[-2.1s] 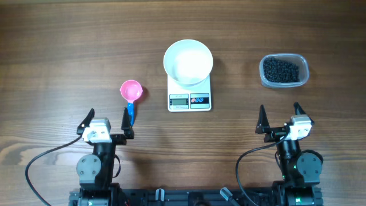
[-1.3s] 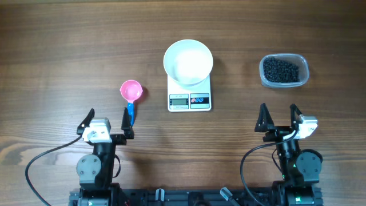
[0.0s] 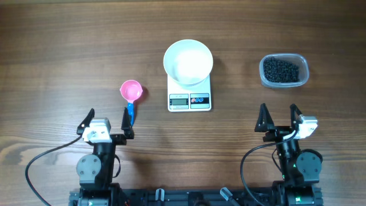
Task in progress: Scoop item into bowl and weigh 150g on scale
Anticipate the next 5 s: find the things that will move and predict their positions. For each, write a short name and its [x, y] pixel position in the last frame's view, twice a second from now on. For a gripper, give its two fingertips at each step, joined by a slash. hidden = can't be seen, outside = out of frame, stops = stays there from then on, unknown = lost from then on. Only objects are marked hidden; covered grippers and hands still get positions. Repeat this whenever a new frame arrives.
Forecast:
pink scoop with blue handle: [131, 98] [131, 98] [131, 98] [131, 98] [131, 98] [131, 98] [131, 98] [130, 100] [127, 102] [132, 94] [128, 83]
left gripper: [93, 109]/[126, 108] [89, 105]/[124, 104] [102, 102]/[136, 108] [127, 111]/[143, 118] [128, 105]/[140, 114] [124, 97]/[135, 109] [125, 95]/[136, 109] [129, 101]/[138, 111] [130, 107]/[136, 112] [138, 100]/[143, 104] [140, 90]/[144, 94]

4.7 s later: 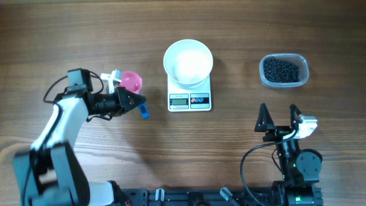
pink scoop with blue handle: [134, 90] [125, 79] [147, 63] [167, 56] [187, 50] [195, 51] [197, 53] [198, 52] [242, 24] [272, 44] [295, 70]
left gripper: [141, 96]/[146, 100] [139, 87]/[142, 90] [162, 73]/[166, 76] [183, 64]/[187, 67] [204, 57]/[208, 60] [212, 58]/[216, 61] [215, 59]/[219, 62] [217, 58]/[221, 62] [224, 72]/[229, 74] [175, 74]/[181, 74] [173, 74]/[179, 73]
right gripper: [263, 104]/[293, 104] [262, 103]/[283, 105] [280, 92]/[288, 91] [254, 84]/[258, 81] [217, 76]/[220, 73] [212, 76]/[215, 72] [214, 76]/[217, 72] [215, 74]/[218, 72] [251, 46]/[255, 43] [277, 60]/[281, 58] [289, 72]/[293, 72]

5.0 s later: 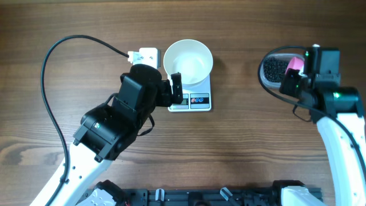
pink scoop with blue handle: [295, 70] [295, 50] [295, 50] [299, 29] [290, 27] [289, 27] [291, 23] [292, 22] [292, 22] [290, 24] [290, 25]
left gripper: [173, 74]/[179, 73] [146, 70]/[152, 69] [136, 64]/[142, 63] [153, 62]/[161, 61] [176, 93]/[181, 92] [195, 98]/[198, 98] [201, 99]/[204, 100] [201, 100]/[204, 101] [201, 100]/[204, 101] [201, 100]/[204, 101] [200, 97]/[202, 98]
right gripper: [289, 72]/[293, 72] [288, 55]/[293, 55] [288, 55]/[293, 55] [296, 42]/[300, 41] [290, 44]/[295, 43] [289, 44]/[294, 43] [290, 40]/[295, 39] [290, 39]/[296, 38] [290, 39]/[296, 38] [290, 41]/[295, 40] [289, 42]/[294, 41]

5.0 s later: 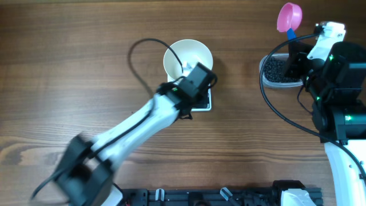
pink scoop with blue handle: [290, 25] [286, 28] [283, 31] [283, 25] [283, 19] [284, 20] [285, 25] [284, 26] [280, 27] [283, 26] [285, 30]
left gripper: [200, 97]/[202, 98] [171, 88]/[176, 88] [143, 79]/[149, 78] [143, 79]/[149, 78] [143, 79]/[149, 78] [143, 79]/[149, 78] [143, 79]/[149, 78] [143, 79]/[149, 78] [143, 79]/[149, 78] [144, 80]/[150, 79] [159, 83]/[165, 83]
right gripper: [289, 42]/[294, 41] [286, 44]/[291, 43] [283, 46]/[288, 44] [283, 39]/[287, 37] [283, 32]/[287, 31] [284, 32]/[288, 31] [284, 36]/[288, 35] [284, 38]/[288, 37] [280, 39]/[285, 37] [283, 41]/[288, 40] [286, 47]/[291, 46]

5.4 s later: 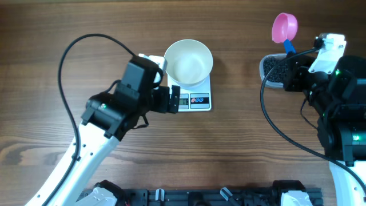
pink scoop with blue handle: [287, 35] [284, 37] [285, 38] [285, 42] [288, 49] [303, 59] [299, 63] [297, 69] [290, 71] stops
left gripper: [173, 86]/[179, 86] [183, 88]/[189, 90] [184, 91]/[190, 92] stops
right gripper: [288, 53]/[293, 51] [286, 54]/[291, 52] [286, 55]/[291, 53] [287, 58]/[291, 56] [290, 62]/[295, 61] [305, 66]/[309, 64] [302, 70]/[305, 67] [298, 73]/[301, 70] [293, 76]/[295, 72] [295, 78]/[297, 75] [295, 78]/[297, 74]

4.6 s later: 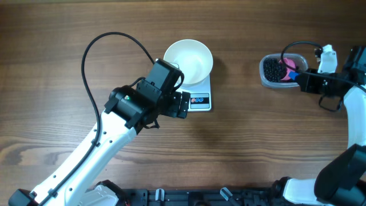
pink scoop with blue handle: [290, 72] [290, 71] [289, 70] [292, 69] [295, 68] [297, 66] [289, 57] [253, 53] [214, 49] [208, 44] [201, 48]
right gripper: [296, 78]/[298, 75] [295, 78]/[297, 74] [295, 77]/[297, 74] [300, 77]/[303, 73] [306, 76]/[308, 73] [310, 76]/[312, 72] [303, 69]/[306, 66] [269, 63]/[272, 59] [232, 57]/[233, 53] [221, 53]/[222, 49] [211, 58]/[214, 54]

